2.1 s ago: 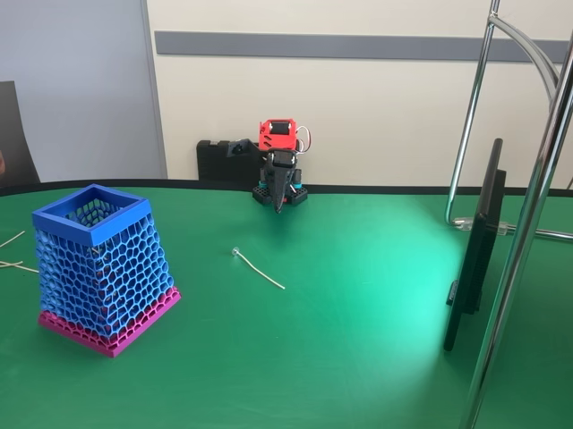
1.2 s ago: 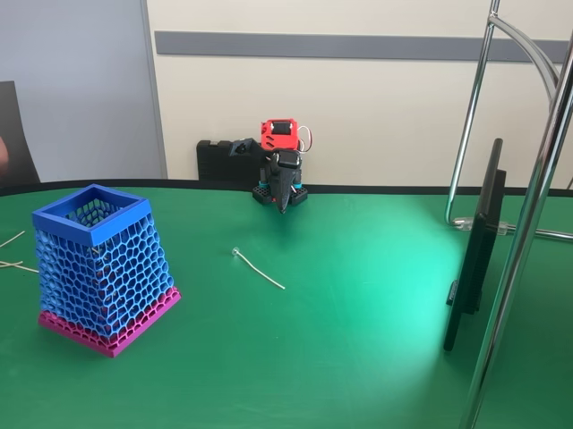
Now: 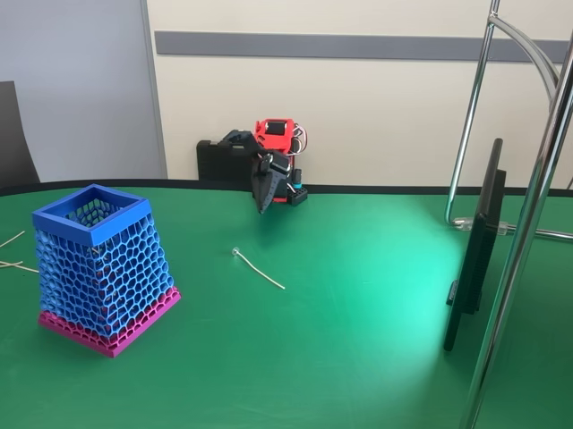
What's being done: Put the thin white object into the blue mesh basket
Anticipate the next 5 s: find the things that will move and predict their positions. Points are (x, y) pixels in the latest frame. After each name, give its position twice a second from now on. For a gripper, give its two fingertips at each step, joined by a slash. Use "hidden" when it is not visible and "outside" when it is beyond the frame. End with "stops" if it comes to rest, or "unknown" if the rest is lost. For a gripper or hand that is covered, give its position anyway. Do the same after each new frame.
gripper: (263, 215)/(263, 215) (282, 199)/(282, 199) (284, 193)/(284, 193) (266, 196)/(266, 196) (261, 212)/(261, 212) (261, 223)/(252, 224) (254, 230)/(243, 233) (253, 229)/(252, 230) (252, 241)/(247, 243) (252, 245)/(241, 249) (247, 247)/(236, 251)

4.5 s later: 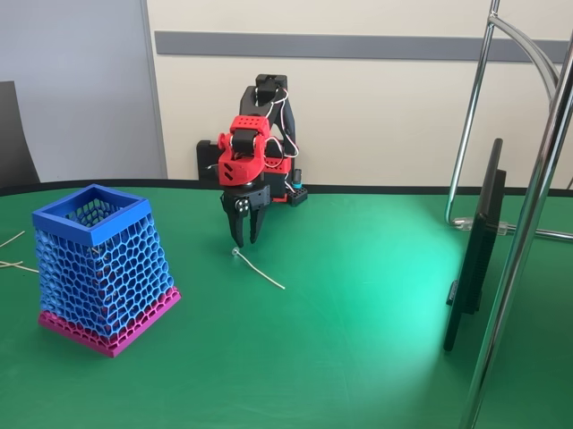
thin white wick with metal base: (258, 271) (258, 271) (258, 271) (258, 271) (259, 271) (261, 269) (265, 260) (268, 247) (240, 189) (186, 157) (121, 150)
gripper: (252, 245)/(241, 249) (247, 247)/(236, 251) (244, 250)/(233, 254) (243, 252)/(234, 255) (242, 254)/(236, 256) (243, 253)/(240, 255) (243, 254)/(241, 255) (241, 243)/(240, 243) (218, 193)/(217, 192) (145, 159)/(143, 158) (97, 149)/(96, 148)

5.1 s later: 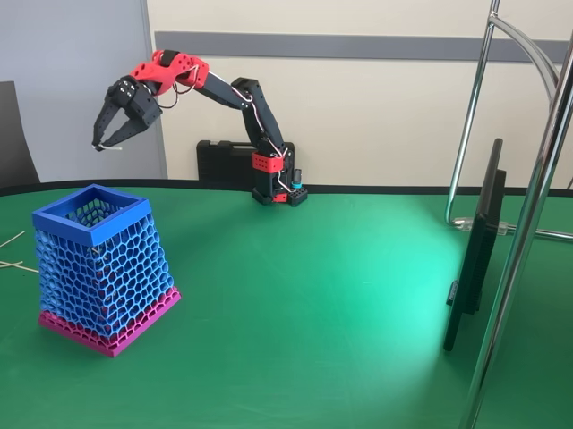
thin white wick with metal base: (107, 148) (110, 164) (113, 179) (111, 174) (113, 146) (129, 134) (133, 155) (127, 178) (105, 215) (100, 225) (100, 227)
gripper: (96, 152)/(94, 151) (91, 169)/(90, 167) (93, 191)/(90, 188) (99, 197)/(74, 169) (108, 175)/(80, 148) (103, 148)/(88, 119) (95, 145)/(94, 127) (80, 158)/(88, 150) (73, 154)/(81, 151) (87, 157)/(92, 142) (171, 151)/(171, 151)

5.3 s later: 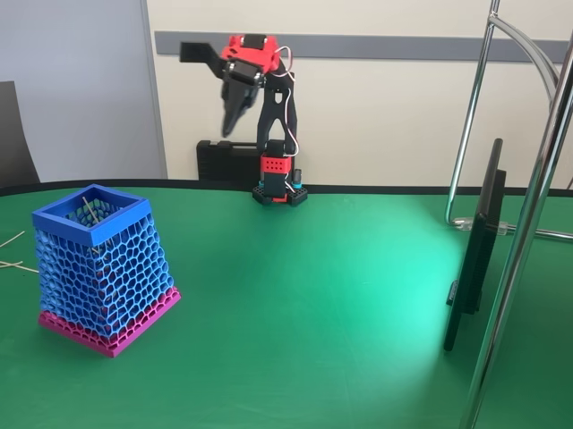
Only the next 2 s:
gripper: (229, 138)/(229, 138) (276, 163)/(276, 163) (282, 202)/(282, 202) (280, 214)/(280, 214) (277, 215)/(277, 215)

